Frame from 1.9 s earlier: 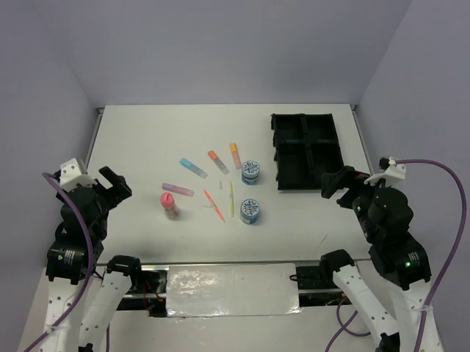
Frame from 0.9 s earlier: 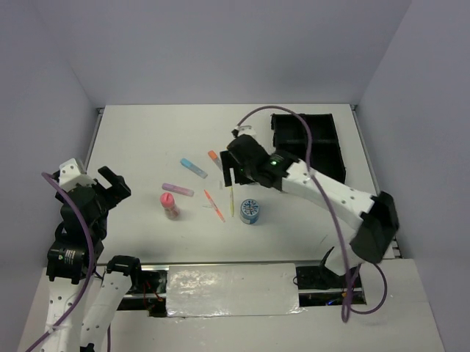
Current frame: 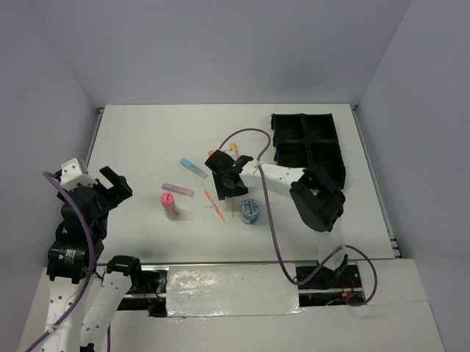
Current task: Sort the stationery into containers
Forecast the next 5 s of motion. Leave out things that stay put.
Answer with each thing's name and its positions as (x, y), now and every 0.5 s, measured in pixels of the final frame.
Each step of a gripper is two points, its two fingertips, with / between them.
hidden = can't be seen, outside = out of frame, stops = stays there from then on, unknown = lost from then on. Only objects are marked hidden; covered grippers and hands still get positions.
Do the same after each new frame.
thin yellow highlighter pen: (231, 199) (235, 197) (241, 194) (275, 176) (295, 179) (294, 188) (290, 190) (289, 190) (266, 198) (236, 205) (227, 203)
clear pen cap: hidden (220, 185) (220, 185) (220, 185) hidden hidden hidden hidden (227, 164) (225, 164) (222, 161)
robot's left gripper: (96, 190)/(122, 176) (96, 190)/(122, 176) (98, 189)/(125, 176) (162, 140)/(188, 134) (212, 177)/(233, 176) (214, 186)/(232, 185) (215, 184)/(226, 183) (221, 185)/(221, 185) (224, 176)/(224, 176) (223, 167)/(223, 167) (223, 164)/(223, 164)
robot's right gripper: (225, 197)/(239, 194) (233, 200)/(236, 199) (233, 198)/(233, 198) (260, 154)/(260, 154) (296, 184)/(296, 184) (293, 191)/(293, 191) (289, 191)/(289, 191) (288, 191)/(288, 191) (269, 201)/(269, 201) (232, 209)/(232, 209) (225, 207)/(225, 207)

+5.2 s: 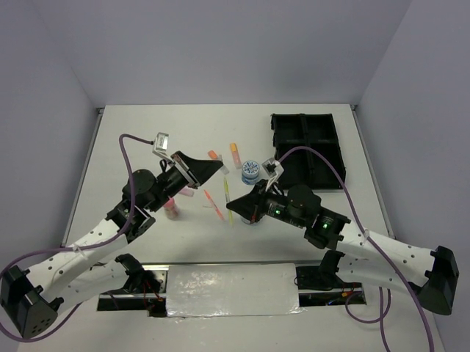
thin yellow highlighter pen: (228, 201) (228, 198) (228, 195) (229, 193) (230, 192) (231, 191) (233, 190) (236, 187) (238, 186) (237, 182) (236, 179)
clear pen cap: (221, 160) (222, 160) (224, 161) (225, 162) (226, 165) (228, 165) (230, 164) (232, 163) (234, 162) (234, 160) (232, 156)
robot's left gripper: (220, 162)/(220, 162) (222, 162)/(222, 162) (224, 162)/(224, 162) (224, 164)/(224, 164) (225, 166)/(225, 166) (227, 167)/(227, 167) (229, 165)/(229, 165) (232, 165)/(232, 165) (235, 166)/(235, 166) (235, 164)/(235, 164) (232, 158)/(232, 158)
robot's right gripper: (227, 204)/(228, 204) (228, 202)/(228, 202) (228, 199)/(229, 199) (228, 198)/(228, 198) (229, 197)/(229, 197) (230, 193)/(231, 193) (231, 190)/(231, 190) (236, 187)/(236, 187) (238, 187)/(238, 187) (238, 184)/(238, 184) (236, 176)/(236, 176)

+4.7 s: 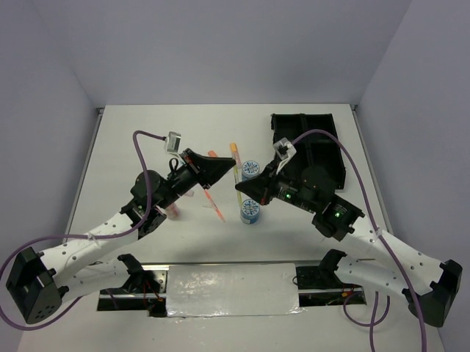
thin yellow highlighter pen: (237, 181) (235, 178) (233, 175) (233, 174) (232, 201) (231, 216) stops
clear pen cap: (234, 159) (231, 154) (228, 150) (229, 149) (225, 182) (222, 200) (222, 201) (222, 201) hidden hidden hidden
robot's left gripper: (234, 162)/(234, 162) (231, 156)/(231, 156) (230, 155)/(230, 155) (231, 154)/(231, 154) (238, 162)/(238, 162) (227, 174)/(227, 174) (180, 183)/(205, 179) (116, 183)/(146, 174) (104, 190)/(134, 180) (109, 188)/(139, 180) (110, 188)/(141, 181)
robot's right gripper: (237, 182)/(237, 182) (236, 175)/(236, 175) (233, 173)/(233, 173) (233, 172)/(233, 172) (226, 178)/(226, 178) (239, 164)/(239, 164) (244, 167)/(253, 161) (221, 196)/(232, 190) (223, 207)/(232, 202) (224, 214)/(230, 211) (224, 208)/(224, 208)

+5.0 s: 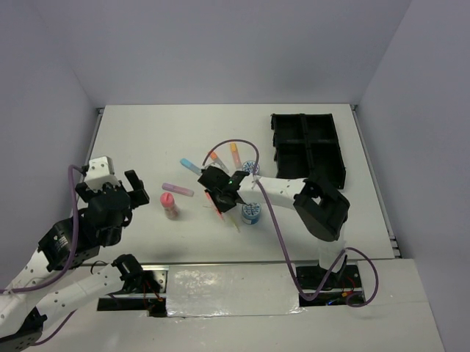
thin yellow highlighter pen: (230, 216) hidden (296, 155) (296, 160) (296, 164) (293, 168) stops
robot's left gripper: (110, 188)/(141, 181) (113, 187)/(144, 180) (119, 186)/(149, 181) (125, 184)/(155, 181) (126, 183)/(156, 181) (127, 184)/(157, 182) (127, 184)/(157, 182) (119, 185)/(149, 179) (111, 187)/(141, 179) (116, 185)/(146, 178) (117, 184)/(146, 178)
robot's right gripper: (224, 208)/(224, 208) (251, 145)/(251, 145) (294, 148)/(294, 148) (294, 158)/(294, 158) (293, 158)/(294, 158) (290, 161)/(294, 160) (286, 163)/(290, 161) (230, 164)/(245, 157) (210, 212)/(220, 204) (215, 214)/(223, 208) (216, 212)/(219, 210)

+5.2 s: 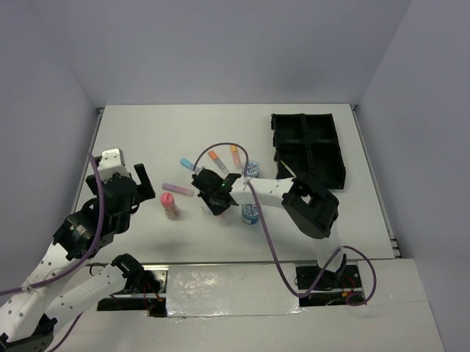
thin orange highlighter pen: (215, 204) (232, 192) (239, 183) (243, 178) (248, 175) (249, 175) (250, 175) (249, 193) (225, 204) (216, 209) (213, 205)
clear pinkish pen cap: (203, 209) (193, 212) hidden hidden hidden hidden hidden hidden (209, 173) (205, 173) (204, 172)
robot's left gripper: (117, 184)/(147, 178) (138, 187)/(166, 182) (182, 209)/(207, 207) (183, 210)/(204, 206) (184, 213)/(202, 208) (188, 212)/(199, 209) (197, 208)/(197, 208) (211, 185)/(211, 185) (208, 174)/(208, 174) (204, 172)/(204, 172) (203, 172)/(203, 172)
robot's right gripper: (218, 211)/(219, 210) (233, 197)/(234, 197) (245, 186)/(246, 186) (246, 192)/(247, 191) (251, 187)/(253, 187) (254, 188)/(255, 188) (255, 188)/(256, 188) (249, 206)/(250, 205) (225, 215)/(226, 215) (217, 220)/(217, 220) (214, 215)/(215, 215)

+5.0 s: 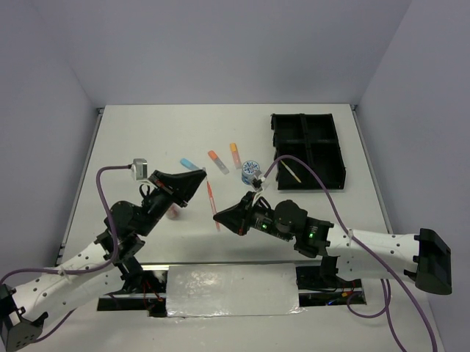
thin orange highlighter pen: (213, 205) (213, 205) (213, 204) (214, 202) (214, 200) (211, 194) (211, 190) (214, 189) (214, 187) (213, 174) (261, 139)
clear pinkish pen cap: (204, 172) (207, 173) (207, 173) (207, 175) (207, 175) (202, 171) (203, 169) (206, 168) (205, 167) (206, 153) (259, 122)
robot's left gripper: (203, 172)/(203, 172) (206, 172)/(206, 172) (205, 172)/(205, 172) (206, 173)/(206, 173) (206, 174)/(206, 174) (203, 171)/(203, 171) (204, 170)/(204, 170) (207, 169)/(207, 169) (207, 169)/(207, 169) (199, 169)/(213, 175) (123, 155)/(144, 149)
robot's right gripper: (214, 215)/(215, 215) (214, 215)/(215, 215) (214, 215)/(215, 214) (215, 213)/(216, 212) (215, 209)/(216, 208) (213, 202)/(214, 202) (215, 198)/(215, 197) (216, 197)/(217, 196) (217, 195)/(217, 194) (213, 182)/(213, 181) (272, 146)/(273, 146)

